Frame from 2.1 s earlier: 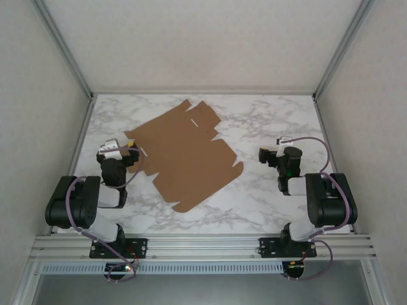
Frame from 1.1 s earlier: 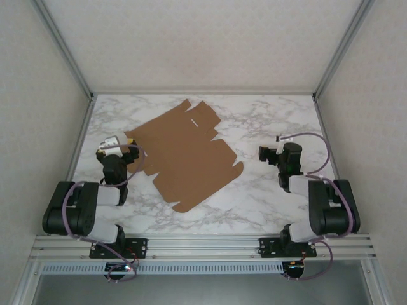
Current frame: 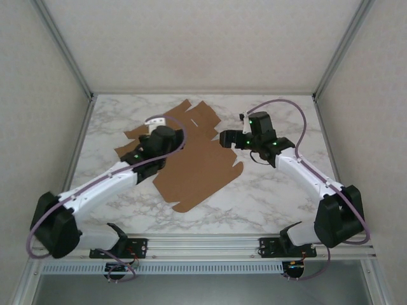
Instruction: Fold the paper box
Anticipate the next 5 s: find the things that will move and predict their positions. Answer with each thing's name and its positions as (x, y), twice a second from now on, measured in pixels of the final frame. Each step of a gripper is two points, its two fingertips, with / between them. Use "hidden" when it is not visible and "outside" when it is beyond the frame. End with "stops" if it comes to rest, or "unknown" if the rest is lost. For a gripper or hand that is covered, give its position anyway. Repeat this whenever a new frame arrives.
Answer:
brown cardboard box: (180, 154) (180, 154) (180, 154) (186, 151) (196, 149) (194, 150) (194, 150) (194, 150) (194, 149) (195, 145) (194, 141)
robot's left gripper: (151, 134)/(175, 130) (165, 145)/(184, 140) (178, 153)/(178, 153) (178, 149)/(178, 149) (184, 144)/(184, 144) (180, 138)/(180, 138) (177, 159)/(177, 159) (176, 165)/(176, 165) (176, 164)/(177, 164) (175, 162)/(175, 162) (166, 121)/(174, 113)
robot's right gripper: (223, 137)/(243, 137) (224, 145)/(224, 145) (225, 150)/(225, 150) (231, 156)/(231, 156) (227, 175)/(227, 175) (225, 141)/(235, 144) (238, 113)/(255, 119) (250, 125)/(261, 132) (244, 129)/(247, 131) (245, 128)/(245, 128) (240, 120)/(240, 120)

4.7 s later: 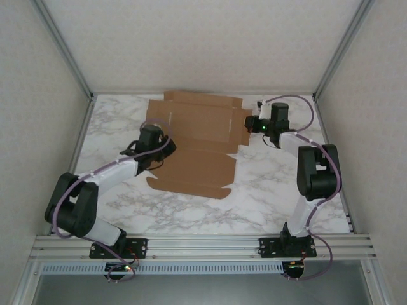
brown cardboard box: (195, 142) (194, 140) (193, 141) (191, 142) (190, 143) (190, 144) (190, 147) (188, 153) (185, 157) (184, 160) (187, 163)
robot's left gripper: (172, 145)/(173, 145) (172, 111)/(178, 99) (179, 111)/(183, 97) (178, 109)/(181, 98) (172, 110)/(175, 95) (178, 108)/(180, 97) (179, 109)/(181, 104) (179, 112)/(179, 111) (177, 116)/(178, 115) (183, 125)/(183, 125) (185, 130)/(185, 129)
robot's right gripper: (245, 121)/(245, 121) (240, 120)/(240, 120) (240, 121)/(240, 120) (238, 123)/(238, 123) (234, 124)/(234, 124) (236, 123)/(236, 123) (237, 125)/(237, 125) (237, 127)/(238, 126) (236, 131)/(247, 127) (238, 117)/(245, 117) (214, 140)/(223, 140)

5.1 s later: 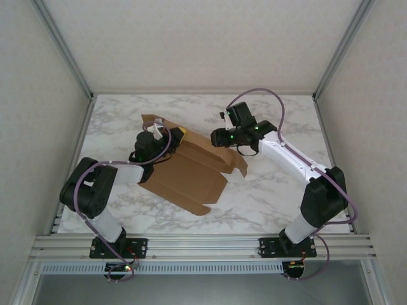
robot's left gripper: (185, 131)/(185, 131) (185, 133)/(185, 132) (188, 140)/(189, 136) (191, 141)/(191, 141) (190, 141)/(190, 140) (190, 138)/(190, 138) (188, 136)/(188, 136) stops
robot's right gripper: (214, 140)/(225, 139) (213, 141)/(224, 137) (212, 140)/(222, 136) (212, 139)/(223, 136) (221, 144)/(231, 146) (230, 150)/(237, 151) (224, 135)/(231, 136) (217, 131)/(226, 135) (214, 133)/(223, 139) (211, 136)/(218, 143) (209, 130)/(212, 135)

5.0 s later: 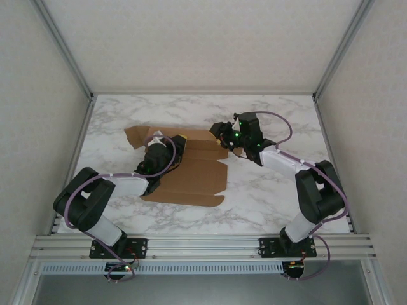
robot's left gripper: (186, 137)/(186, 137) (185, 137)/(185, 137) (185, 138)/(185, 138) (180, 138)/(180, 138) (176, 136)/(176, 136) stops
robot's right gripper: (209, 130)/(212, 135) (204, 132)/(205, 134) (208, 134)/(214, 143) (226, 150)/(226, 150) (224, 144)/(225, 144) (222, 143)/(222, 143) (218, 145)/(218, 145) (206, 149)/(206, 149) (205, 151)/(206, 152) (221, 132)/(223, 132) (249, 127)/(252, 127)

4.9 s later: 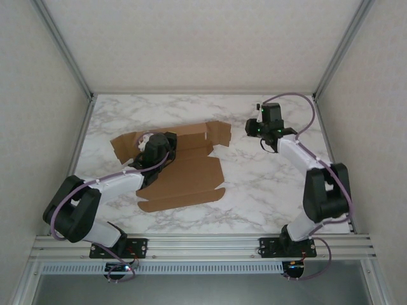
robot's right gripper: (249, 125)/(252, 126) (231, 132)/(235, 130) (220, 142)/(224, 138) (213, 145)/(216, 142) (207, 150)/(209, 146) (210, 145)/(214, 141) (219, 141)/(221, 138) (230, 134)/(234, 130) (214, 145)/(219, 138) (208, 145)/(214, 137) (203, 145)/(209, 138)

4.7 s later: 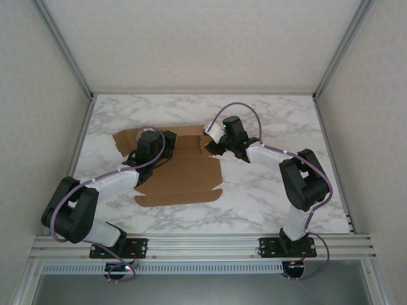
robot's right gripper: (207, 144)/(213, 136) (203, 145)/(209, 138) (202, 148)/(208, 140) (201, 142)/(208, 137) (204, 137)/(208, 134) (206, 132)/(207, 131) (203, 133)/(206, 132) (198, 150)/(212, 140) (216, 142)/(230, 135) (206, 144)/(218, 138) (203, 134)/(211, 131)

